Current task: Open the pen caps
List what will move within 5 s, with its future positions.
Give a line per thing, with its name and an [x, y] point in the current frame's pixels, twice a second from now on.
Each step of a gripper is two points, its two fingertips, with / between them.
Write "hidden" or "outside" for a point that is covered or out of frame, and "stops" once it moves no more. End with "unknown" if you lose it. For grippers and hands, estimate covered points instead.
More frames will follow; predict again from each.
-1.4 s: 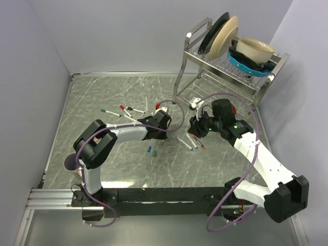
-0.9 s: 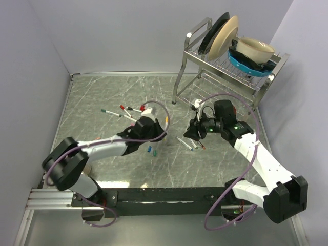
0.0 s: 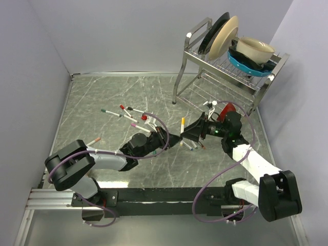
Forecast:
white pen with yellow tip: [182, 133] [183, 138] [183, 142] [184, 146] [183, 146] [179, 143] [182, 144] [191, 141] [192, 141] [193, 142] [190, 143]
yellow pen cap: [183, 121] [182, 126] [181, 132] [179, 137] hidden hidden hidden hidden hidden hidden [146, 149]
robot's left gripper: [181, 138]/[182, 138] [184, 140]/[185, 140] [173, 135]/[181, 137] [177, 129]/[182, 131] [180, 132]/[183, 133] [176, 130]/[176, 130] [145, 118]/[145, 118] [138, 148]/[139, 148] [141, 152]/[143, 152] [142, 151]/[147, 149] [135, 148]/[147, 143]
robot's right gripper: [181, 134]/[183, 129] [182, 132]/[182, 132] [182, 134]/[182, 134] [180, 143]/[180, 142] [179, 142]/[179, 141] [175, 140]/[175, 140] [178, 143]/[178, 143] [189, 137]/[190, 137] [191, 139]/[191, 139] stops

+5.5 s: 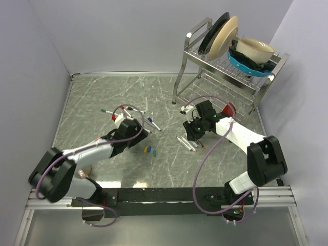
white pen with pink tip: [142, 129] [142, 129] [141, 129] [140, 133] [139, 137] [163, 137] [175, 138] [179, 137] [181, 141] [182, 145] [183, 148]
pink pen cap: hidden hidden hidden hidden [134, 129] [162, 125] [175, 125] [179, 125] [179, 129] [179, 135] [181, 139]
robot's left gripper: [137, 140]/[147, 133] [140, 133]/[146, 128] [140, 133]/[145, 129] [138, 136]/[139, 135] [137, 140]/[139, 140] [162, 139]/[163, 139] [176, 141]/[177, 142] [179, 141]/[180, 141] [175, 140]/[182, 143] [170, 134]/[177, 136] [179, 134]/[183, 136]
robot's right gripper: [188, 139]/[190, 137] [187, 138]/[189, 136] [187, 138]/[189, 135] [186, 138]/[188, 136] [183, 137]/[186, 132] [179, 149]/[180, 135] [175, 140]/[178, 131] [175, 134]/[176, 133] [175, 138]/[175, 137] [178, 146]/[177, 145] [178, 147]/[178, 146]

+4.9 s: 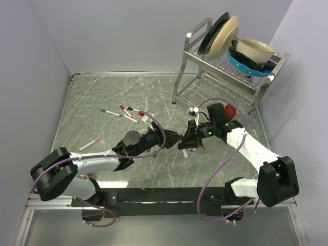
pink pen cap: [180, 139] [181, 138] hidden hidden hidden hidden [142, 150] stops
robot's left gripper: [177, 133]/[183, 136] [183, 135]/[183, 136] [153, 117]/[153, 117] [137, 133]/[138, 133] [136, 146]/[136, 146] [137, 150]/[143, 146] [130, 136]/[143, 130] [126, 116]/[143, 115] [115, 112]/[133, 113] [114, 112]/[132, 113] [113, 112]/[130, 113]
robot's right gripper: [178, 147]/[178, 146] [178, 147]/[177, 146] [171, 151]/[171, 150] [177, 146]/[178, 146] [180, 149]/[181, 149] [182, 148]/[185, 145] [182, 140]/[187, 132] [158, 126]/[166, 114] [157, 128]/[162, 122] [158, 131]/[162, 126] [161, 127]/[161, 127]

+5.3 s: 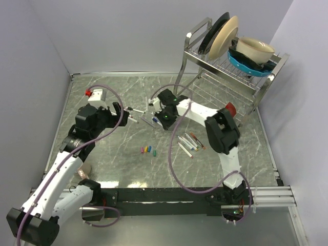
white pen with dark blue tip: [160, 125] [170, 122] [170, 126] [171, 129] [174, 130] [175, 131] [175, 132] [175, 141] [173, 150] [169, 154] [167, 156]
dark blue pen cap: [154, 120] [164, 116] [164, 120] [165, 123] hidden hidden hidden hidden [136, 150] [139, 148] [139, 147]
robot's left gripper: [111, 113]/[128, 112] [138, 124]/[143, 120] [156, 117]/[162, 112] [166, 119]/[167, 119] [174, 121]/[174, 120] [165, 119]/[166, 118] [135, 118]/[136, 117] [130, 149]/[131, 148] [134, 148]/[136, 147] [135, 149]/[141, 145] [126, 145]/[138, 137]
robot's right gripper: [165, 128]/[166, 128] [177, 127]/[177, 127] [175, 133]/[175, 132] [174, 134]/[174, 133] [171, 143]/[172, 133] [165, 138]/[165, 137] [170, 138]/[170, 137] [172, 146]/[172, 145] [175, 147]/[176, 145] [175, 147]/[176, 145] [166, 157]/[169, 149]

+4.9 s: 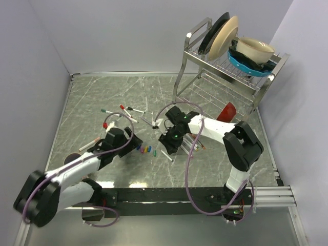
white pen with dark blue tip: [167, 156] [168, 155] [172, 152] [180, 145] [182, 143] stops
white pen with pale tip: [131, 119] [131, 119] [131, 119] [131, 119] [131, 119] hidden hidden hidden hidden [146, 128] [162, 130]
translucent pale pen cap: [123, 115] [123, 115] [123, 115] [123, 115] [123, 115] hidden hidden hidden hidden [145, 117] [162, 118]
robot's left gripper: [130, 149]/[141, 141] [114, 142]/[125, 132] [112, 144]/[123, 134] [114, 144]/[125, 134] [123, 144]/[135, 135] [134, 121]/[141, 116] [129, 124]/[136, 120] [130, 124]/[130, 123] [127, 131]/[127, 131] [147, 134]/[147, 134] [163, 136]/[163, 136]
robot's right gripper: [169, 154]/[172, 147] [166, 156]/[169, 149] [169, 150]/[169, 150] [177, 143]/[180, 139] [177, 140]/[181, 135] [176, 136]/[179, 131] [176, 136]/[179, 131] [176, 136]/[179, 131] [175, 137]/[177, 132] [171, 138]/[174, 132] [169, 136]/[170, 130]

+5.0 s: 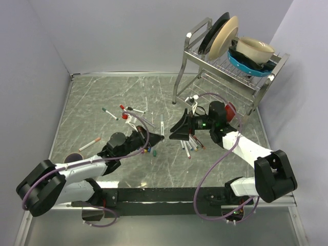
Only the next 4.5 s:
white pen with pale tip: [162, 130] [172, 132] [174, 132] [175, 139] [175, 142] [175, 141] [170, 137] [169, 138] [172, 140] [176, 138]
translucent pale pen cap: [162, 118] [171, 120] [173, 120] [173, 129] [172, 132] [172, 130] [165, 128] [146, 121] [130, 126] [130, 138]
robot's left gripper: [163, 136]/[163, 136] [173, 139]/[173, 139] [175, 138]/[175, 138] [162, 130]/[172, 132] [165, 126]/[173, 126] [171, 126]/[175, 126] [172, 124]/[172, 124] [153, 119]/[154, 119] [125, 122]/[125, 122] [128, 145]/[129, 145]
robot's right gripper: [169, 136]/[170, 130] [169, 133]/[170, 130] [169, 132]/[169, 132] [170, 135]/[170, 135] [170, 141]/[170, 140] [170, 141]/[170, 140] [169, 139]/[169, 138] [159, 132]/[159, 131] [168, 143]/[168, 142] [177, 140]/[178, 140]

